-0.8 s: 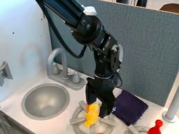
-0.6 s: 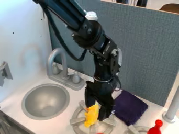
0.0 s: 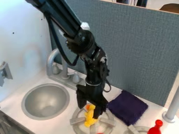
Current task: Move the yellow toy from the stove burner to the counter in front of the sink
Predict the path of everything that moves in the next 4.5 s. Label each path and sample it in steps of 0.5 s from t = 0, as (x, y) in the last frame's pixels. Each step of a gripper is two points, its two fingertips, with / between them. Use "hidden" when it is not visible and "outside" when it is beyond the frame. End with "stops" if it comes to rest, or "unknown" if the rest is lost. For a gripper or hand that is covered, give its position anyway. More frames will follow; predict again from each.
yellow plush duck toy: (92, 115) (92, 115) (91, 115) (88, 115) (82, 115) (68, 118) (54, 122) (51, 122) (53, 124) (56, 125)
black robot gripper: (81, 108)/(95, 119) (81, 111)/(96, 118) (83, 115)/(96, 121) (83, 117)/(93, 122) (77, 117)/(86, 122) (63, 121)/(71, 126) (49, 124)/(57, 130) (46, 124)/(54, 129) (48, 125)/(56, 130) (48, 119)/(63, 124)

